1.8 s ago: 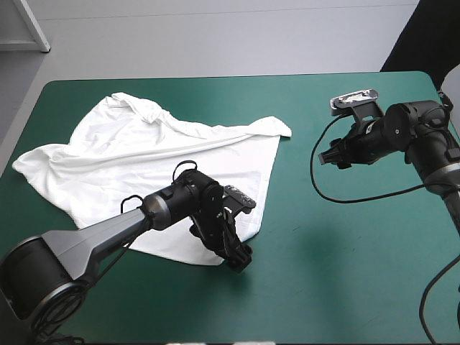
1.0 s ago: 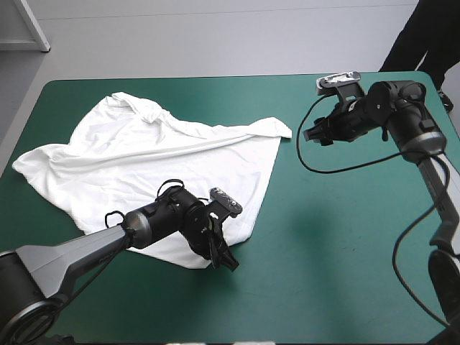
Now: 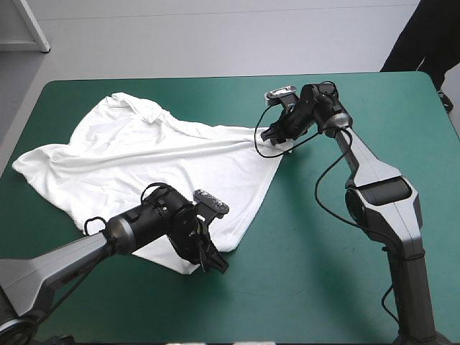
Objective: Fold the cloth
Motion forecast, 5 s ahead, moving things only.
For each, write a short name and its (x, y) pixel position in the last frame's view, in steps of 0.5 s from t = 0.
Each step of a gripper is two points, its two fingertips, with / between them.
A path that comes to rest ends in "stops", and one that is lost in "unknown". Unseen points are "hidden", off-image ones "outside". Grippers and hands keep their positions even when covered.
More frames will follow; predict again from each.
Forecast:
white T-shirt: (155, 180) (164, 157) (174, 135) (201, 104) (234, 83) (231, 123) (221, 111) (216, 50) (222, 55) (231, 107) (220, 155)
left gripper: (203, 260)/(199, 263) (196, 196)/(193, 199) (190, 131)/(187, 135) (133, 61)/(130, 66) (56, 5)/(54, 11) (37, 0)/(36, 6) (122, 0)/(121, 0) outside (122, 38)/(120, 42) (137, 122)/(135, 126) (118, 227)/(116, 231)
right gripper: (274, 135)/(280, 147) (279, 97)/(283, 106) (283, 60)/(286, 66) outside outside outside outside outside outside (316, 134)/(318, 139) (332, 214)/(334, 218)

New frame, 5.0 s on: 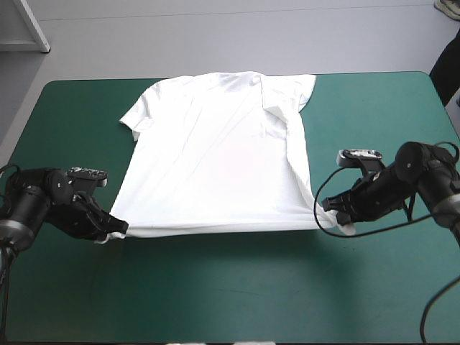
white T-shirt: (219, 157) (219, 184) (221, 199) (221, 199) (221, 199) (221, 199) (221, 199) (221, 199) (222, 196) (222, 193) (223, 180)
left gripper: (117, 231)/(115, 234) (114, 262)/(111, 266) (116, 254)/(103, 269) (118, 199)/(108, 216) (135, 157)/(127, 172) (143, 159)/(135, 174) (143, 161)/(138, 171) (142, 163)/(140, 167) (140, 151)/(138, 155) (138, 139)/(136, 143) (131, 111)/(129, 115)
right gripper: (333, 216)/(335, 221) (342, 268)/(344, 272) (348, 256)/(355, 274) (342, 223)/(348, 240) (333, 194)/(338, 210) (332, 190)/(338, 206) (316, 176)/(321, 192) (298, 162)/(302, 177) (295, 153)/(299, 164) (293, 144)/(296, 151) (294, 122)/(295, 126)

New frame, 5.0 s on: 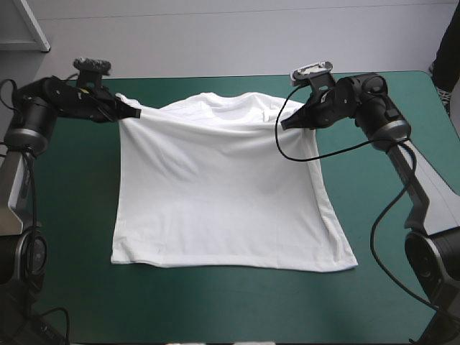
white T-shirt: (224, 183) (206, 99) (220, 87) (227, 75) (232, 101) (235, 148) (238, 188) (238, 204) (237, 208) stops
left gripper: (132, 114)/(131, 118) (96, 47)/(95, 52) (121, 38)/(119, 43) (125, 47)/(124, 51) (126, 97)/(124, 101) (124, 168)/(122, 173) (124, 224)/(120, 231) (130, 223)/(118, 238) (135, 195)/(124, 211) (127, 168)/(117, 184) (130, 198)/(118, 213)
right gripper: (293, 125)/(295, 129) (309, 50)/(310, 56) (296, 17)/(298, 22) (321, 35)/(322, 40) (332, 90)/(334, 95) (337, 164)/(339, 169) (340, 223)/(344, 231) (340, 230)/(346, 247) (336, 210)/(341, 228) stops

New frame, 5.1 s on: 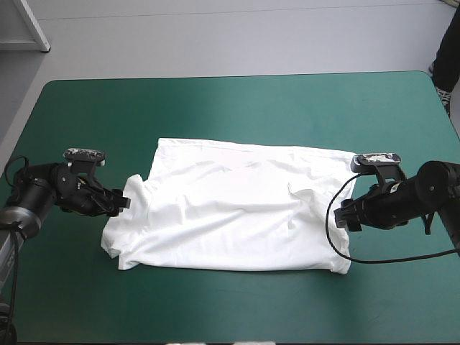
white T-shirt: (237, 208) (238, 208) (241, 208) (243, 207) stops
left gripper: (130, 202)/(119, 216) (140, 211)/(130, 223) (155, 207)/(149, 215) (170, 203)/(167, 207) (196, 208)/(183, 221) (178, 189)/(164, 202) (160, 211)/(145, 225) (159, 238)/(144, 250) (160, 250)/(152, 256) stops
right gripper: (337, 211)/(342, 229) (337, 213)/(342, 231) (338, 213)/(343, 231) (339, 213)/(344, 231) (339, 211)/(344, 229) (339, 211)/(344, 229) (339, 212)/(344, 230) (336, 217)/(341, 235) (332, 235)/(337, 253) (331, 238)/(336, 256) (331, 244)/(336, 263)

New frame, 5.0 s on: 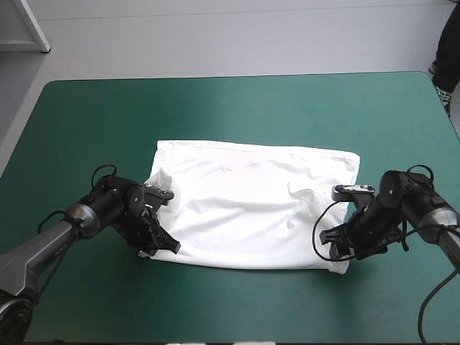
white T-shirt: (247, 206) (247, 206) (247, 204) (250, 194) (252, 173) (253, 160) stops
left gripper: (158, 252)/(155, 255) (158, 252)/(155, 255) (154, 248)/(151, 251) (161, 215)/(158, 219) (180, 160)/(177, 163) (183, 136)/(180, 139) (187, 138)/(182, 141) (191, 125)/(183, 132) (199, 116)/(187, 126) (222, 140)/(216, 146) (235, 160)/(232, 163)
right gripper: (331, 244)/(336, 263) (332, 255)/(336, 265) (339, 261)/(342, 265) (331, 241)/(333, 245) (329, 167)/(331, 172) (325, 143)/(327, 146) (326, 142)/(329, 147) (325, 128)/(328, 138) (326, 119)/(330, 132) (347, 132)/(347, 148) (356, 147)/(354, 165)

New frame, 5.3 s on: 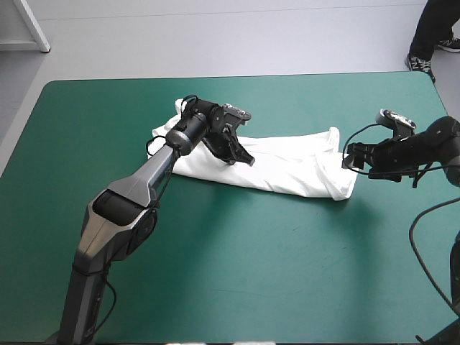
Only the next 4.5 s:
white T-shirt: (254, 162) (252, 162) (241, 157) (233, 146) (226, 138) (214, 137) (198, 141) (188, 145) (184, 147) (184, 147)
left gripper: (235, 161)/(232, 164) (235, 161)/(232, 164) (235, 160)/(232, 163) (235, 160)/(233, 163) (228, 152)/(226, 155) (182, 139)/(179, 142) (142, 170)/(139, 173) (129, 195)/(126, 197) stops
right gripper: (349, 151)/(344, 169) (332, 164)/(348, 179) (305, 162)/(309, 166) (288, 134)/(291, 139) (275, 112)/(277, 117) (246, 108)/(249, 113) (194, 121)/(196, 125) (166, 127)/(169, 132) (187, 119)/(194, 129) (214, 114)/(221, 127)

